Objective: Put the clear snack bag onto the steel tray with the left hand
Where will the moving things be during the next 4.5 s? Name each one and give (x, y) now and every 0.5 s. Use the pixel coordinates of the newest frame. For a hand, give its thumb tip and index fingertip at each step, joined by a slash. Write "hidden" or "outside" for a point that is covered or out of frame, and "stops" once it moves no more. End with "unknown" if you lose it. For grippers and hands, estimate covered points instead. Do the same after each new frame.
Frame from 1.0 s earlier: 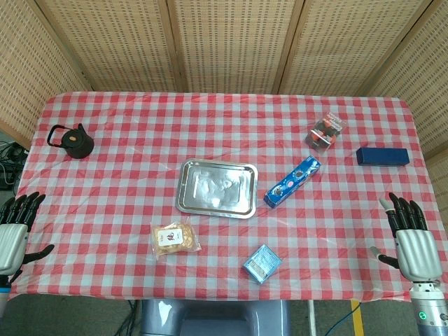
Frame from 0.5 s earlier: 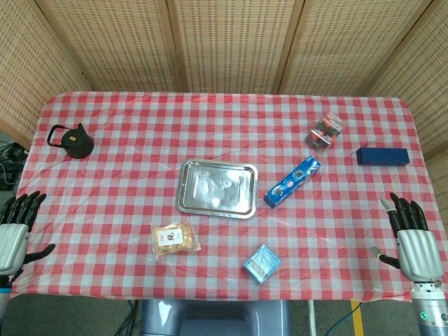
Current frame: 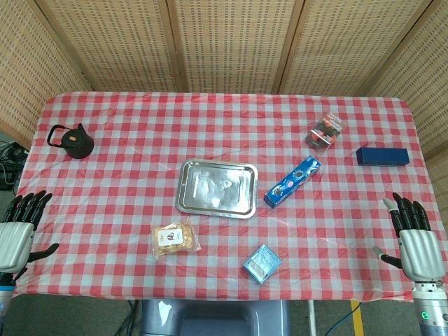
clear snack bag: (175, 238) (175, 238) (175, 238) (175, 238) (175, 237) (174, 232) (184, 202) (213, 186) (219, 189) (219, 192)
left robot hand: (58, 245)/(52, 194) (93, 244)/(103, 195) (141, 249)/(168, 209) (165, 258)/(197, 222) (171, 251)/(194, 228) (170, 245)/(193, 223) (179, 213)/(199, 191) (210, 197)/(229, 172) (220, 200)/(237, 174) (220, 204)/(243, 166)
right robot hand: (374, 248)/(384, 199) (373, 249)/(383, 200) (379, 250)/(391, 200) (386, 248)/(402, 197) (391, 246)/(410, 195) (390, 246)/(410, 195) (391, 246)/(412, 195) (395, 243)/(416, 192) (399, 241)/(423, 190) (402, 241)/(426, 189)

